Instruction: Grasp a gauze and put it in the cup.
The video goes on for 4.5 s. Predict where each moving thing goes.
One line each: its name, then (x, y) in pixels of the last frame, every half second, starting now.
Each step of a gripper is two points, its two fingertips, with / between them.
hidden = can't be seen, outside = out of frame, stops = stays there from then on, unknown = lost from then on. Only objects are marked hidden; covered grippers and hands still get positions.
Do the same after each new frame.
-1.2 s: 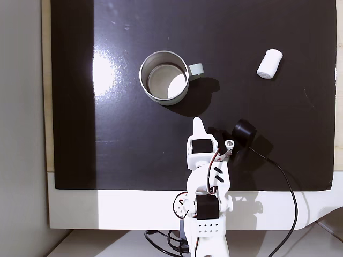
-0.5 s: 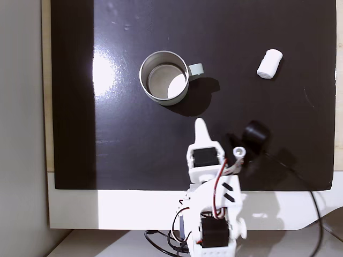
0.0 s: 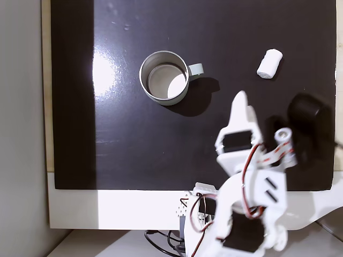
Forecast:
gripper: (239, 98)/(253, 95) (288, 78)/(315, 60) (298, 62)/(321, 42) (286, 67)/(304, 50) (275, 74)/(290, 58) (271, 76)/(275, 72) (271, 70)/(274, 68) (266, 37)/(270, 34) (203, 48)/(207, 44) (155, 77)/(158, 74)

